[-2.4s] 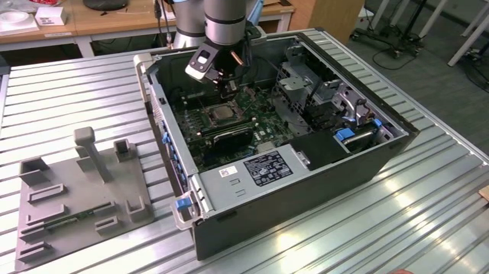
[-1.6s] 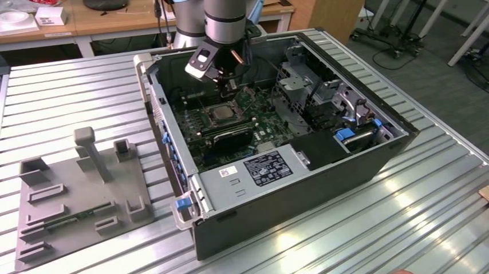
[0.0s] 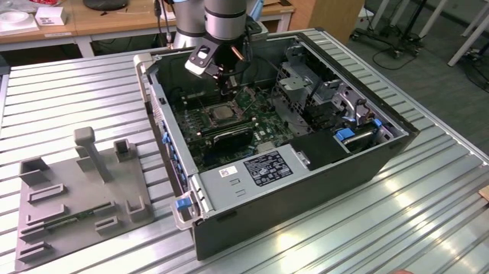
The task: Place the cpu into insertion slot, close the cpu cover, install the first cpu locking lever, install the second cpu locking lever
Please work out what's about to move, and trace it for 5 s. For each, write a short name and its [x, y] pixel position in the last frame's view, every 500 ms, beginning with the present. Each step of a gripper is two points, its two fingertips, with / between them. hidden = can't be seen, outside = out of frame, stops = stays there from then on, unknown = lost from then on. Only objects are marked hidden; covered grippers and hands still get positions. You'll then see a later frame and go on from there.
gripper: [225, 103]/[225, 103] [225, 101]/[225, 101] [225, 100]/[225, 100] [225, 100]/[225, 100] [225, 99]/[225, 99] [225, 99]/[225, 99] [226, 99]/[226, 99] [228, 98]/[228, 98] [230, 98]/[230, 97] [234, 97]/[234, 97] [235, 96]/[235, 96]

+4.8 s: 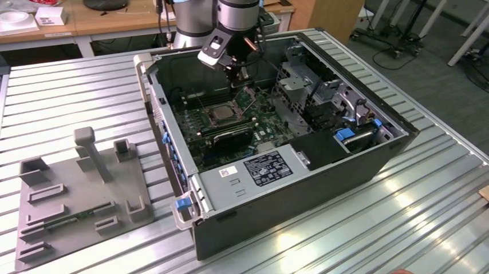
gripper: [235, 96]/[235, 96] [235, 96]/[235, 96] [236, 96]/[236, 96] [239, 95]/[239, 95] [243, 94]/[243, 94] [246, 93]/[246, 93] [248, 93]/[248, 93] [248, 93]/[248, 93] [250, 92]/[250, 92] [252, 92]/[252, 92] [255, 91]/[255, 91]

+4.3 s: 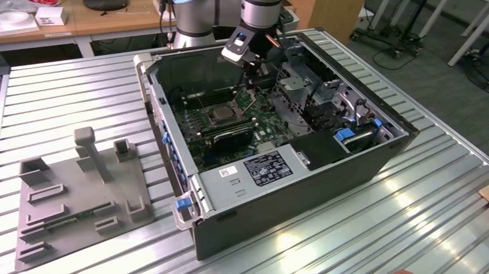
gripper: [251, 92]/[251, 92] [254, 91]/[254, 91] [256, 91]/[256, 90] [259, 90]/[259, 90] [261, 89]/[261, 89] [261, 89]/[261, 89] [261, 91]/[261, 91] [261, 92]/[261, 92] stops

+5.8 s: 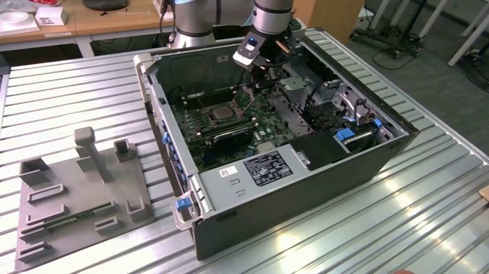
metal cpu locking lever: [248, 102] [244, 100] [239, 100] [237, 100] [236, 100] [236, 100] [236, 100] [236, 100] [234, 100] [232, 102] [231, 103]
gripper: [258, 95]/[258, 95] [253, 97]/[253, 97] [247, 98]/[247, 98] [245, 99]/[244, 99] [245, 99]/[244, 99] [244, 99]/[244, 99] [244, 99]/[244, 99] [244, 99]/[244, 99] [239, 101]/[239, 101] [237, 102]/[236, 102] [233, 103]/[233, 103]

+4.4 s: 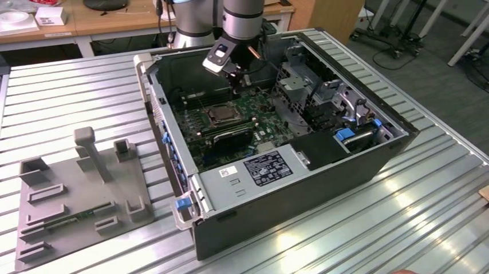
gripper: [237, 102]/[237, 102] [234, 103]/[234, 103] [231, 104]/[231, 104] [230, 105]/[230, 105] [229, 106]/[229, 106] stops

